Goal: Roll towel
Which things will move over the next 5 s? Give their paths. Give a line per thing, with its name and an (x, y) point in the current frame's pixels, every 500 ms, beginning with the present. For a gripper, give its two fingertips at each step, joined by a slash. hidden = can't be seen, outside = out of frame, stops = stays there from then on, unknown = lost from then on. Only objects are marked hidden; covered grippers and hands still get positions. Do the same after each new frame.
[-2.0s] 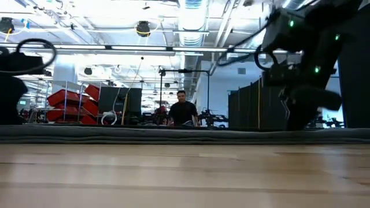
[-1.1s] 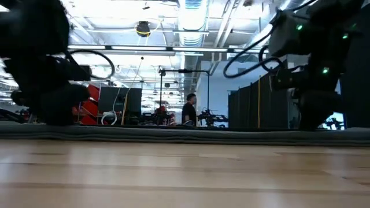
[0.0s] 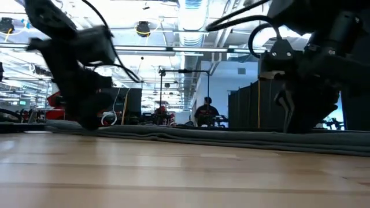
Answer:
gray folded towel: (225, 138) (243, 140) (243, 140) (243, 140) (244, 141) stops
left gripper: (95, 130)/(90, 129) (123, 121)/(119, 120) (163, 108)/(158, 110) (187, 121)/(182, 122) (179, 127)/(175, 127) (175, 131)/(170, 130) (175, 131)/(170, 130) (175, 131)/(170, 130) (177, 129)/(173, 129) (192, 44)/(188, 45) (193, 11)/(189, 14)
right gripper: (287, 133)/(295, 134) (264, 110)/(269, 112) (275, 143)/(283, 146) (305, 117)/(309, 119) (346, 127)/(347, 130) (369, 140)/(369, 143) (369, 137)/(369, 140) (368, 139)/(369, 141) (352, 130)/(358, 132) (290, 80)/(296, 83) outside

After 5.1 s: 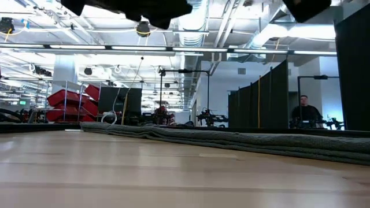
gray folded towel: (246, 142) (246, 142) (232, 138) (211, 133) (214, 134) (228, 136) (230, 136) stops
left gripper: (193, 8)/(189, 12) (191, 90)/(186, 92) (180, 133)/(174, 133) (175, 126)/(169, 126) (150, 125)/(145, 125) (150, 129)/(144, 129) (138, 115)/(134, 114) (114, 124)/(110, 123) (115, 127)/(111, 126) (144, 85)/(140, 86) (170, 53)/(166, 55)
right gripper: outside outside (311, 95)/(317, 99) (265, 109)/(270, 112) (239, 121)/(244, 123) (264, 117)/(268, 119) (234, 116)/(238, 118) (199, 125)/(205, 127) (203, 111)/(207, 113) (207, 97)/(211, 99) (224, 101)/(228, 103)

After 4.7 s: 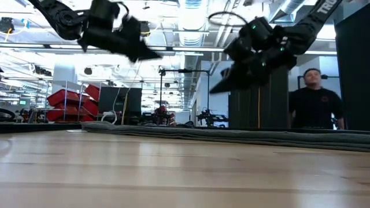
left gripper: (163, 57)/(158, 58) (174, 51)/(171, 54) (174, 51)/(172, 53) (176, 48)/(173, 50) (176, 51)/(174, 54) (177, 57)/(175, 59) (168, 75)/(165, 77) (149, 95)/(145, 97) (141, 115)/(137, 115) (132, 125)/(126, 124) (124, 127)/(118, 126)
right gripper: (209, 91)/(213, 94) (234, 107)/(238, 109) (248, 107)/(252, 109) (260, 106)/(264, 107) (258, 102)/(262, 103) (250, 97)/(254, 99) (239, 93)/(243, 94) (230, 89)/(234, 91) (228, 90)/(232, 92) (233, 99)/(237, 101) (232, 98)/(236, 101)

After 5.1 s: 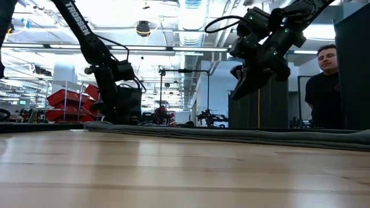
gray folded towel: (234, 136) (234, 136) (229, 136) stops
left gripper: (123, 127)/(116, 126) (140, 119)/(135, 118) (149, 114)/(145, 114) (158, 108)/(154, 110) (165, 100)/(162, 102) (174, 88)/(171, 89) (183, 76)/(179, 77) (183, 72)/(179, 73) (180, 73)/(176, 75) (183, 80)/(179, 81) (181, 82)/(178, 84)
right gripper: (231, 98)/(235, 100) (234, 99)/(238, 101) (240, 117)/(246, 118) (245, 127)/(252, 128) (246, 108)/(251, 110) (237, 105)/(242, 106) (229, 101)/(233, 103) (223, 98)/(227, 100) (221, 96)/(224, 98) (245, 100)/(249, 101) (245, 100)/(249, 101)

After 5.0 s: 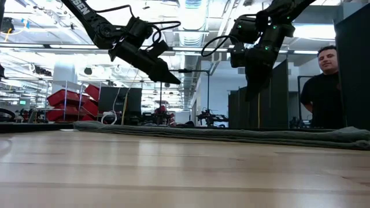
gray folded towel: (228, 136) (228, 136) (228, 136) (228, 136) (227, 136) (226, 135) (225, 135) (223, 135) (218, 134) (212, 133) (209, 133)
left gripper: (181, 82)/(178, 84) (181, 83)/(178, 84) (182, 83)/(179, 85) (183, 83)/(180, 85) (184, 83)/(181, 85) (186, 82)/(183, 84) (188, 81)/(185, 83) (189, 79)/(186, 82) (190, 78)/(187, 80) (199, 74)/(196, 77) (219, 79)/(215, 81)
right gripper: (245, 100)/(249, 101) (245, 100)/(249, 101) (271, 107)/(276, 108) (298, 114)/(304, 115) (320, 121)/(328, 121) (325, 126)/(335, 126) (331, 130)/(342, 130) (333, 130)/(343, 131) (330, 130)/(338, 130) (325, 129)/(333, 130) (322, 129)/(329, 129)

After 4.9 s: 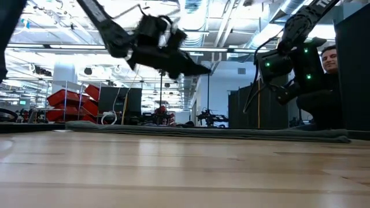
gray folded towel: (209, 133) (208, 133) (208, 133) (208, 132) (204, 132) (200, 131) (195, 131) (186, 130) (199, 131) (192, 132) (190, 133)
left gripper: (212, 70)/(208, 73) (250, 113)/(246, 114) (248, 121)/(242, 122) (245, 128)/(238, 130) (244, 129)/(236, 131) (243, 129)/(236, 131) (242, 129)/(235, 131) (241, 129)/(234, 131) (240, 129)/(234, 131) (237, 130)/(230, 131) (231, 130)/(225, 130)
right gripper: (323, 129)/(330, 129) (322, 129)/(329, 129) (314, 125)/(320, 126) (306, 122)/(312, 122) (296, 119)/(302, 119) (286, 116)/(291, 116) (275, 113)/(280, 113) (261, 106)/(267, 107) (261, 112)/(268, 112) (303, 111)/(320, 115) (320, 126)/(340, 131)

